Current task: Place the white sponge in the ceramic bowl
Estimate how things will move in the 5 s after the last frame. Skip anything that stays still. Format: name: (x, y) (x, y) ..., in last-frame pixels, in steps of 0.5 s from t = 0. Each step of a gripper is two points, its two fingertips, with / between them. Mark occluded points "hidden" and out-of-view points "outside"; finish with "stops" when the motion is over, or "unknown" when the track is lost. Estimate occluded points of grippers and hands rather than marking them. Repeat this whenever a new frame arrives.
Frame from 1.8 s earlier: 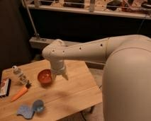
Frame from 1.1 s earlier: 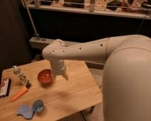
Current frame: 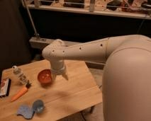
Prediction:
robot's right gripper: (52, 80)/(67, 78) (51, 79)/(66, 77) (29, 85)/(43, 76) (13, 103)/(28, 88) (10, 110)/(23, 94) (10, 114)/(22, 97) outside/(19, 108) outside/(20, 109) outside/(20, 112) outside/(24, 105) outside/(24, 109)

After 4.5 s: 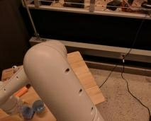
pale blue-white sponge: (26, 112) (26, 112) (27, 112) (27, 112) (26, 112) (22, 109) (25, 99) (27, 90) (30, 82) (37, 77) (42, 75)
robot's right gripper: outside/(24, 105) outside/(24, 109) outside/(26, 107) outside/(27, 106) (21, 120)/(26, 109) (14, 110)/(14, 108) (16, 97)/(16, 96) (27, 88)/(27, 87) (31, 80)/(31, 79) (39, 75)/(39, 74) (43, 72)/(44, 72)

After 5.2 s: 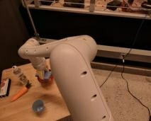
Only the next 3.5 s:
pale blue-white sponge: (44, 74) (47, 76) (46, 77) (46, 78) hidden (48, 78) stops
robot's right gripper: (44, 73)/(45, 72) (47, 75)/(47, 74) (48, 76)/(49, 74) (44, 80)/(49, 71) (43, 81)/(49, 70) (42, 80)/(49, 69) (41, 78)/(49, 67) (43, 71)/(50, 60)

